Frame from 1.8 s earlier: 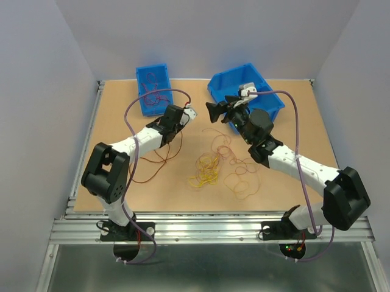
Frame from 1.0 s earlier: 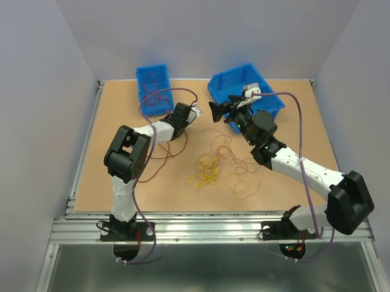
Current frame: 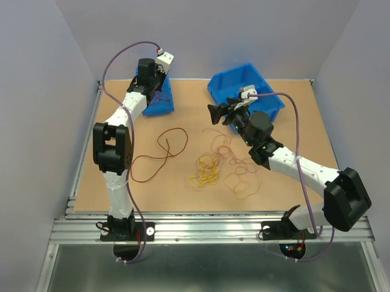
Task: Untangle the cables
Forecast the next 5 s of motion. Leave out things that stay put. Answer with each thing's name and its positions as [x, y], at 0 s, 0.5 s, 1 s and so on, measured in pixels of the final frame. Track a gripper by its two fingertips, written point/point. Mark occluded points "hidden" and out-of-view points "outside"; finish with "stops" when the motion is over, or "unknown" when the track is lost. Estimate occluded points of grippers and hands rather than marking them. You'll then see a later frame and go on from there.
long dark red cable: [162, 155] [162, 155] [162, 155] [162, 155] [162, 155] [162, 154] [160, 152] [157, 134] [157, 104] [152, 84] [159, 103]
robot's left gripper: [159, 80]/[159, 80] [151, 98]/[158, 102] [150, 124]/[164, 139] [160, 144]/[171, 159] [165, 144]/[172, 161] [164, 144]/[170, 157] [169, 152]/[169, 152] [169, 143]/[169, 143] [162, 81]/[162, 81] [149, 43]/[149, 43] [160, 76]/[160, 76]

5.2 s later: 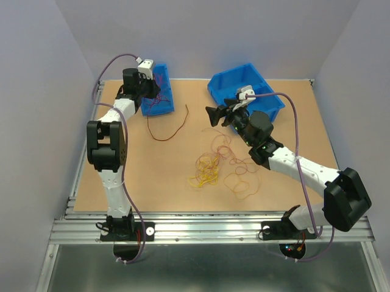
long dark red cable: [163, 114] [163, 112] [161, 113] [161, 113] [161, 113] [161, 109] [159, 94] [158, 86] [155, 87] [156, 90] [155, 90]
robot's left gripper: [160, 89]/[160, 89] [152, 91]/[160, 91] [155, 95]/[172, 103] [164, 126]/[175, 136] [168, 131]/[174, 136] [173, 135]/[173, 135] [166, 106]/[166, 106] [160, 82]/[160, 82] [152, 89]/[152, 89] [155, 103]/[155, 103] [154, 92]/[154, 92]

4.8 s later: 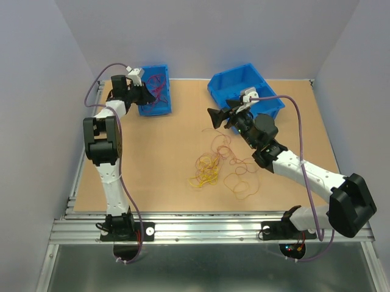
thin pink cable: [230, 154] [230, 154] [230, 154] [230, 154] [230, 154] [230, 154] [230, 155] [212, 161] [211, 162] [213, 143] [215, 120]
thin pink cable: [208, 165] [208, 165] [208, 165] [208, 165] [208, 165] [208, 165] [208, 165] [208, 168] [208, 169] [210, 162] [213, 153]
thin orange cable: [242, 183] [242, 183] [242, 183] [242, 183] [242, 183] [242, 183] [242, 183] [237, 192] [238, 194] [230, 170] [220, 141]
robot's left gripper: [154, 98]/[155, 98] [155, 86]/[155, 86] [155, 95]/[159, 96] [138, 73]/[157, 77] [169, 113]/[185, 123] [176, 113]/[190, 126] [180, 115]/[193, 128] [187, 121]/[197, 139] [192, 129]/[199, 152] [214, 141]/[218, 160] [214, 136]/[220, 150]
robot's right gripper: [208, 108]/[224, 100] [207, 108]/[223, 101] [205, 109]/[220, 102] [220, 134]/[230, 129] [221, 154]/[229, 150] [220, 159]/[226, 155] [220, 160]/[220, 160] [224, 148]/[224, 148] [219, 150]/[219, 150] [208, 148]/[208, 148] [210, 69]/[210, 69]

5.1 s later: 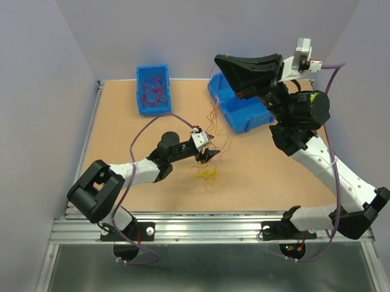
thin pink cable: [215, 116] [238, 88] [258, 102] [251, 127] [240, 103] [259, 99] [253, 102] [244, 114] stops
thin pink cable: [213, 151] [206, 131] [185, 115] [184, 122] [181, 120] stops
yellow cable: [205, 172] [201, 154] [182, 130] [181, 135] [177, 129] stops
thin orange cable: [218, 135] [215, 129] [203, 178] [190, 192] [192, 188] stops
robot's left gripper: [215, 137]/[220, 150] [214, 138]/[214, 138] [182, 117]/[182, 117] [179, 113]/[179, 113] [175, 111]/[175, 111] stops
robot's right gripper: [217, 53]/[217, 53] outside [300, 49]/[300, 49] [258, 86]/[258, 86] [238, 60]/[238, 60] [270, 50]/[270, 50] [262, 61]/[262, 61] [260, 88]/[261, 88] [247, 89]/[259, 93] [241, 105]/[253, 108] [225, 122]/[240, 123]

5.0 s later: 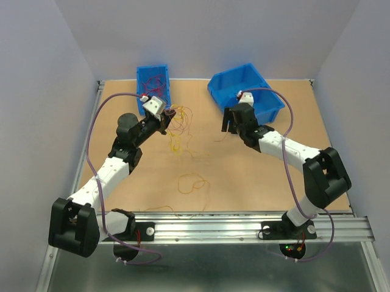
thin pink cable: [245, 115] [245, 115] [248, 113] [251, 112] stops
thin pink cable: [181, 120] [181, 120] [181, 121] [181, 121] [182, 122] [186, 124] [193, 127] [198, 131] [199, 133] [211, 124] [224, 112]
yellow cable: [176, 130] [176, 130] [176, 131] [176, 132] [177, 133] [181, 136] [188, 141] [191, 148] [191, 149] [196, 148] [201, 147]
robot's left gripper: [175, 111]/[175, 111] [175, 111]/[175, 111] [175, 112]/[175, 112] [176, 112]/[176, 112] [176, 113]/[176, 113] [179, 115]/[179, 115] [188, 119]/[188, 119] [196, 127]/[196, 127] [187, 120]/[194, 127] [176, 110]/[187, 119] [165, 105]/[179, 113]
robot's right gripper: [226, 122]/[240, 123] [228, 133]/[234, 134] [232, 121]/[232, 121] [249, 103]/[249, 103] [243, 102]/[253, 105] [227, 110]/[239, 106] [205, 138]/[208, 125] [199, 134]/[200, 128] [204, 125]/[204, 125] [219, 116]/[219, 116] [234, 99]/[234, 99]

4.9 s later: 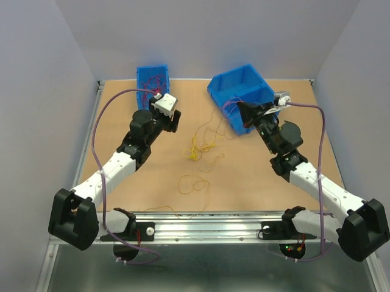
thin pink cable: [224, 116] [221, 96] [217, 76] [223, 59] [238, 43] [264, 38] [257, 49] [236, 49] [224, 46] [236, 38] [274, 59]
yellow cable: [200, 146] [206, 152] [211, 159] [214, 151] [221, 133] [257, 142] [245, 162] [221, 153] [219, 143] [207, 147] [208, 147]
robot's left gripper: [166, 106]/[180, 114] [171, 110]/[184, 120] [184, 118]/[193, 132] [209, 133]/[214, 145] [214, 138]/[215, 139] [212, 141]/[216, 147] [216, 132]/[222, 147] [229, 115]/[234, 131] [224, 109]/[228, 113] [225, 117]/[225, 117] [217, 120]/[217, 120]
robot's right gripper: [237, 101]/[237, 101] [231, 58]/[231, 58] [233, 31]/[233, 31] [225, 26]/[225, 26] outside outside outside outside outside outside outside

